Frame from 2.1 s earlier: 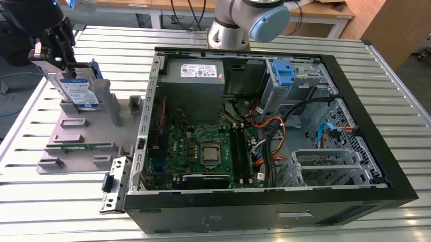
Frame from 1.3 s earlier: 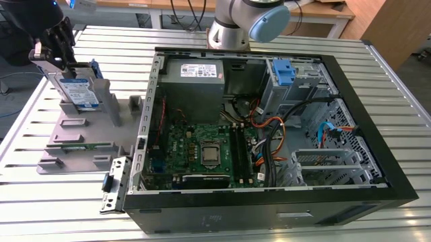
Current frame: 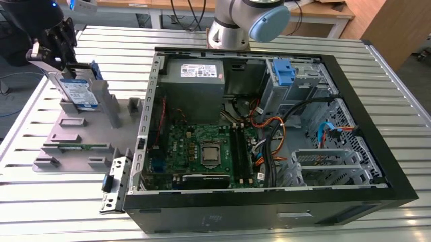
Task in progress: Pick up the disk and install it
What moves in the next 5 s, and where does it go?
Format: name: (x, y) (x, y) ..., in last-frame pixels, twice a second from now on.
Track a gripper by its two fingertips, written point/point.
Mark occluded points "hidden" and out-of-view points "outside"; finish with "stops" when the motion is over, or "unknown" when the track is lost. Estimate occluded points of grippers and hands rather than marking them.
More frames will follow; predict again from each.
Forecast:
hard disk in blue caddy: (79, 88) (79, 88) (79, 87) (78, 86) (78, 84) (77, 83) (76, 81) (75, 80) (74, 78) (74, 77) (72, 74)
gripper: (77, 69)/(72, 77) (77, 69)/(72, 77) (76, 69)/(72, 77) (75, 66)/(70, 74) (74, 64)/(69, 72) (74, 64)/(69, 72) (73, 64)/(69, 72) (73, 64)/(69, 72) (73, 63)/(68, 71) (71, 59)/(66, 67) (69, 55)/(64, 63)

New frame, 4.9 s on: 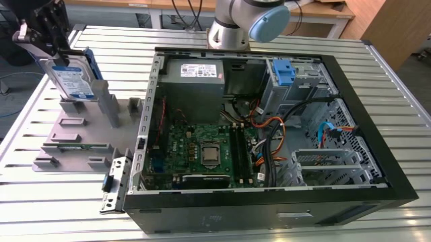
hard disk in blue caddy: (73, 75) (70, 70) (68, 66) (65, 60) (63, 56) (62, 54) (61, 54) (59, 49) (55, 43) (51, 36) (48, 28)
gripper: (69, 56)/(64, 64) (67, 51)/(62, 59) (64, 46)/(59, 54) (60, 39)/(55, 47) (57, 33)/(51, 41) (56, 32)/(51, 40) (56, 31)/(50, 39) (54, 27)/(48, 35) (49, 19)/(43, 27) (44, 9)/(37, 17) outside/(31, 6)

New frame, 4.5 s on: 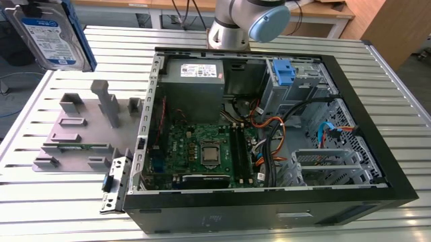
hard disk in blue caddy: (51, 36) (48, 28) (44, 20) (40, 12) stops
gripper: (44, 9)/(37, 17) outside/(31, 6) outside outside outside outside outside stops

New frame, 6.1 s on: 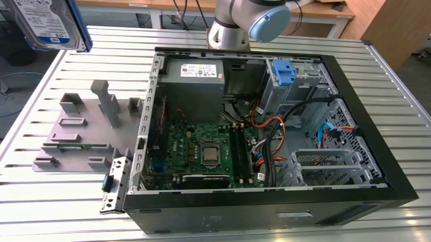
hard disk in blue caddy: (45, 12) (45, 12) (45, 11) (45, 11) (46, 11) (48, 11) (50, 11) (51, 11) (51, 11) (53, 11) (56, 11)

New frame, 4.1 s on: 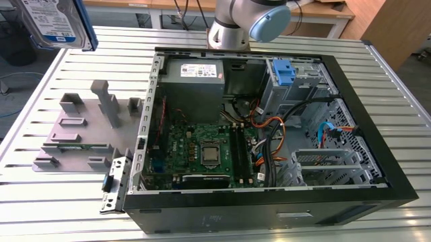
hard disk in blue caddy: (51, 11) (54, 11) (56, 11) (58, 11) (60, 11) (62, 11) (64, 11) (65, 11) (67, 11) stops

